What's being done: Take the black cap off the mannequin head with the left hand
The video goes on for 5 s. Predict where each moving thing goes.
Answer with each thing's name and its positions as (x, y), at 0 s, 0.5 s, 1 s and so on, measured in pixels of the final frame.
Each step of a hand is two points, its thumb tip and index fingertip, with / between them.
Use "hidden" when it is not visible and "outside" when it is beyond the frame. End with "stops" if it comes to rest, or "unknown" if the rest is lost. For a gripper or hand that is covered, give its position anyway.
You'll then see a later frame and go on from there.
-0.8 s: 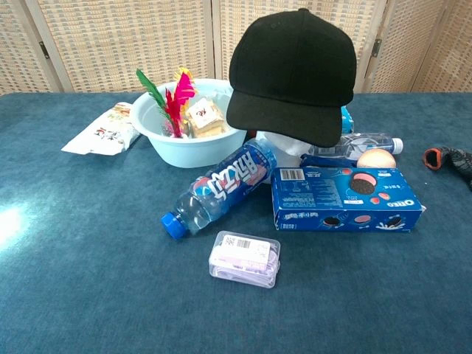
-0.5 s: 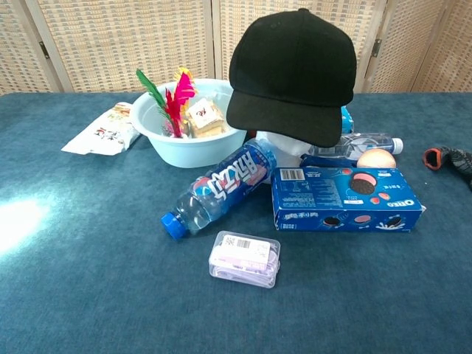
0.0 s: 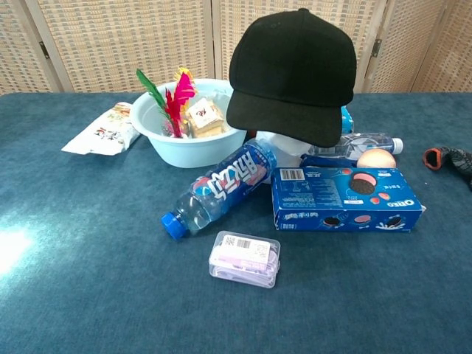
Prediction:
black baseball cap: (292, 77) (292, 77) (292, 77) (292, 77) (292, 77) (292, 77) (291, 74) (290, 68) (293, 52) (295, 35) (257, 24)
left robot hand: outside (0, 151)/(24, 77) (100, 179)/(141, 106) (179, 176)/(214, 116) (228, 166)/(254, 119) (252, 144)/(267, 118) (266, 126)/(273, 113) (275, 111)/(279, 100) (284, 64)/(283, 54) (281, 17)/(277, 12) outside

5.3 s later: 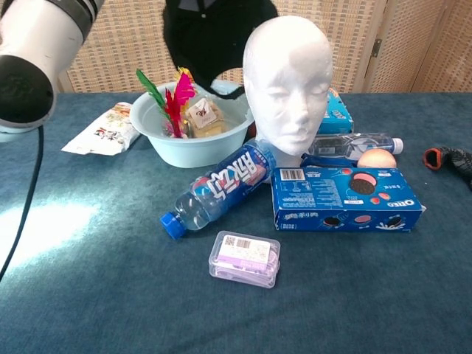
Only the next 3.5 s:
black baseball cap: (220, 21) (137, 29) (84, 34) (46, 48) (44, 82) (63, 123) (74, 146) (71, 164)
colorful feather shuttlecock: (171, 105) (148, 117) (149, 113) (165, 103) (173, 100) stops
left robot hand: outside outside outside outside outside (51, 95)/(47, 83) (64, 174)/(85, 141) (29, 213)/(76, 151)

